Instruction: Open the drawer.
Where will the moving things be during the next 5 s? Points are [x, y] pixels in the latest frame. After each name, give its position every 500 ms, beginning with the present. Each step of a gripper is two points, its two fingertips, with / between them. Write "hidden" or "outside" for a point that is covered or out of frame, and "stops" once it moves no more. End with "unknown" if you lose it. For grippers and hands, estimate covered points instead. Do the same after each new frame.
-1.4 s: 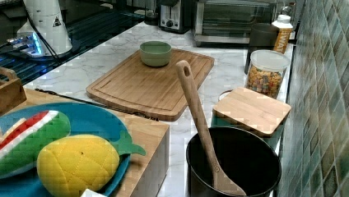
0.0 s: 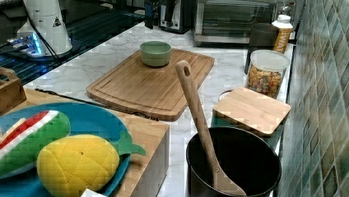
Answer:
wooden drawer with black handle: [70, 148] [70, 148] [70, 148] [70, 148] [70, 148] [70, 148] [70, 148] [70, 148] [70, 148] [82, 129] [95, 111]
black robot gripper: [149, 28]/[168, 22] [130, 42]/[151, 34] [111, 56]/[134, 47] [94, 73]/[119, 62] [86, 91]/[111, 79] [86, 106]/[109, 97] [90, 117]/[112, 109] [94, 121]/[117, 111] [93, 121]/[118, 111] [108, 104]/[130, 96] [123, 87]/[141, 80]

